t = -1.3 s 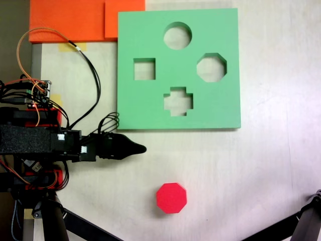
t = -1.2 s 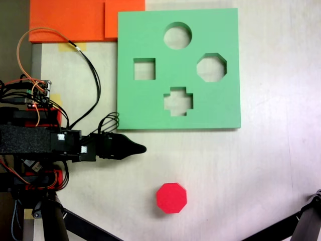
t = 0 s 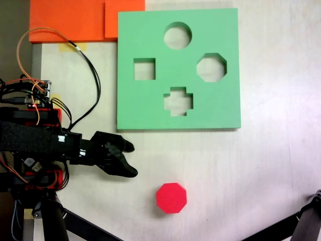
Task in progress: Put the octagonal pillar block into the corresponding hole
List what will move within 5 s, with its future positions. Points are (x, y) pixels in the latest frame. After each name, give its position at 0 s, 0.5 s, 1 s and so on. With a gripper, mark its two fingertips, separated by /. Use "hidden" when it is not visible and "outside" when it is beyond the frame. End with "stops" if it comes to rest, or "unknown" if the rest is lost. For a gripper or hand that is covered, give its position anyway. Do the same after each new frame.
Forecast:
black robot gripper: (136, 174)/(133, 149) (131, 179)/(129, 149) (125, 184)/(125, 149) (123, 190)/(124, 151) (136, 201)/(137, 161) (149, 212)/(149, 171) (160, 220)/(160, 179) (165, 221)/(165, 179) (170, 221)/(169, 179) (172, 221)/(171, 180) (173, 221)/(172, 180)

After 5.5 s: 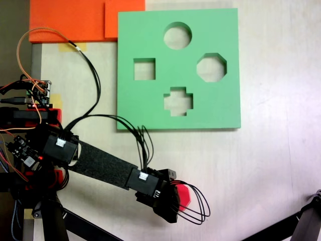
red octagonal block: (175, 198) (175, 197) (174, 197) (172, 197) (166, 200) (176, 200) (180, 175) (184, 142) (181, 112) (191, 98) (205, 87)
black robot gripper: (175, 218)/(174, 181) (174, 216)/(173, 180) (170, 215)/(170, 180) (167, 215)/(167, 181) (165, 215)/(164, 181) (175, 215)/(174, 179) (180, 190)/(177, 153) (185, 157)/(180, 120) (181, 127)/(175, 91) (191, 113)/(184, 77) (204, 103)/(196, 67)

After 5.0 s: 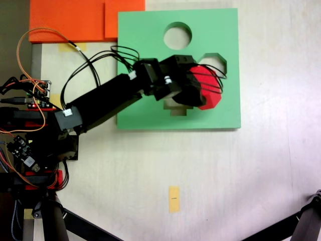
red octagonal block: (205, 87) (205, 75) (206, 63) (207, 60) (207, 60) (208, 62) (209, 65) (210, 67) (211, 67) (212, 67) (215, 63)
black robot gripper: (204, 103)/(196, 67) (205, 91)/(196, 56) (206, 78)/(196, 44) (207, 77)/(200, 43) (207, 77)/(202, 42) (208, 79)/(203, 45) (209, 81)/(203, 46) (211, 82)/(204, 47) (213, 81)/(205, 47) (215, 80)/(206, 47) (220, 77)/(212, 44)

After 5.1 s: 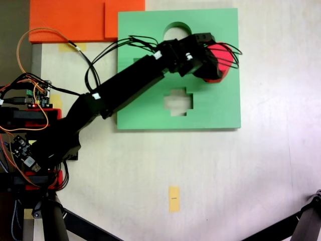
black robot gripper: (220, 77)/(212, 43) (219, 75)/(212, 42) (220, 76)/(214, 43) (217, 79)/(215, 46) (217, 79)/(215, 46) (214, 85)/(215, 43) (210, 81)/(210, 35) (206, 78)/(206, 26) (201, 73)/(193, 25) (174, 106)/(161, 90) (162, 148)/(159, 148)

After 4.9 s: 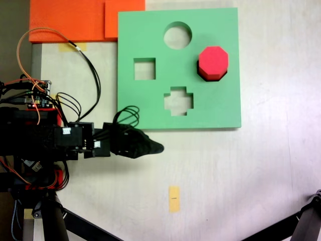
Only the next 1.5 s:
black robot gripper: (164, 149)/(160, 148) (157, 148)/(154, 147) (150, 147)/(148, 147) (146, 146)/(144, 146)

